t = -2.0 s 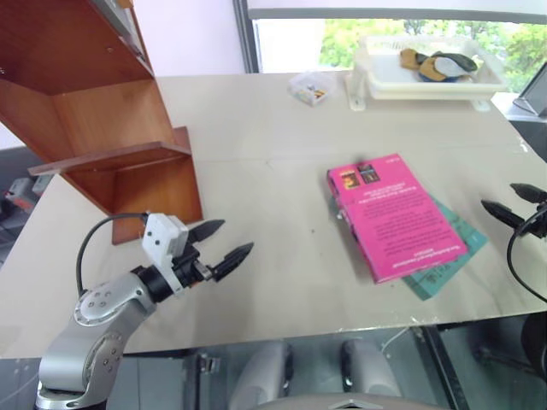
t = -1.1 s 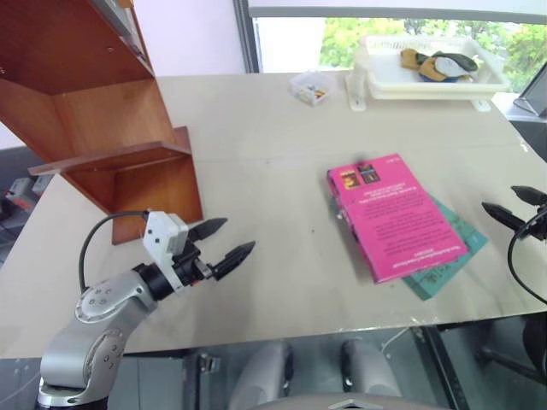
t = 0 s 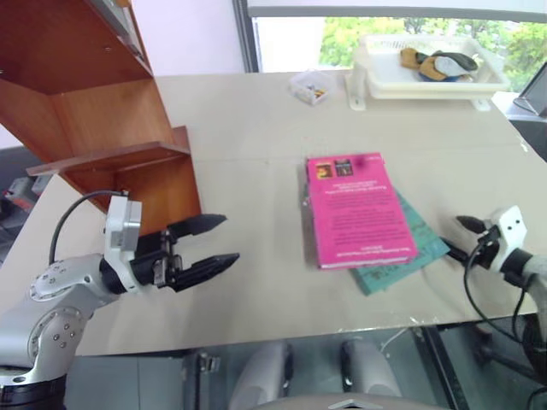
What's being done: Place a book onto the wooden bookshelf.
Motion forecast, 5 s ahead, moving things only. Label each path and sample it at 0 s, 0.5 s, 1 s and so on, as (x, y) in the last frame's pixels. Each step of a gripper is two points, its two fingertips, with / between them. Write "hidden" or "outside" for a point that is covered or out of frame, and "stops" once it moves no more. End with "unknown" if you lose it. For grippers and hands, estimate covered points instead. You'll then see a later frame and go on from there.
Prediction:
pink book: (357, 209) (338, 205) (329, 204) (320, 204) (308, 203) (310, 203) (312, 202) (317, 202) (321, 200) (324, 197) (340, 158)
teal book: (375, 224) (359, 220) (347, 219) (340, 220) (333, 218) (335, 217) (335, 216) (341, 217) stops
left gripper: (227, 218)/(240, 255) (234, 214)/(244, 250) (235, 217)/(245, 252) (235, 220)/(245, 254) (238, 218)/(249, 251) (241, 210)/(252, 225) (274, 196)/(269, 205) (285, 188)/(281, 209) (291, 196)/(286, 212) (293, 202)/(289, 207) (303, 177)/(300, 177)
right gripper: (437, 237)/(456, 217) (403, 213)/(429, 197) (389, 209)/(406, 192) (376, 201)/(393, 183) (358, 188)/(382, 171) (438, 224)/(465, 203) (484, 265)/(504, 230) (477, 280)/(490, 238) (478, 286)/(487, 238) (481, 289)/(487, 237) (474, 281)/(478, 231)

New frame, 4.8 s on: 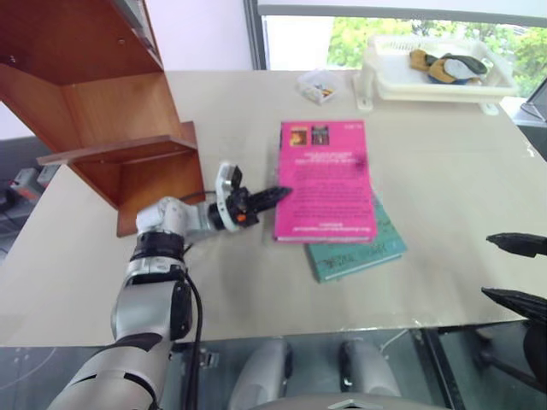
pink book: (324, 181) (363, 122) (316, 113) (244, 108) (171, 108) (115, 114) (90, 131) (88, 140) (89, 140) (92, 139) (103, 135)
teal book: (344, 217) (344, 217) (340, 217) (336, 217) (335, 217) (335, 217) (331, 217) (329, 217) (330, 217) (331, 217) (339, 217)
left gripper: (292, 190)/(289, 194) (320, 159)/(316, 151) (291, 124)/(291, 115) (222, 113)/(221, 103) (145, 117)/(144, 105) (78, 126)/(76, 113) (56, 143)/(54, 130) (54, 162)/(38, 118) (83, 168)/(49, 94) (164, 216)/(137, 152) (233, 256)/(212, 218)
right gripper: (480, 290)/(485, 238) (465, 268)/(466, 220) (455, 241)/(454, 195) (449, 224)/(445, 181) (443, 213)/(439, 172) (440, 205)/(435, 166) (441, 199)/(434, 160) (443, 196)/(435, 157) (445, 196)/(436, 156) (461, 187)/(446, 145) (468, 201)/(456, 161)

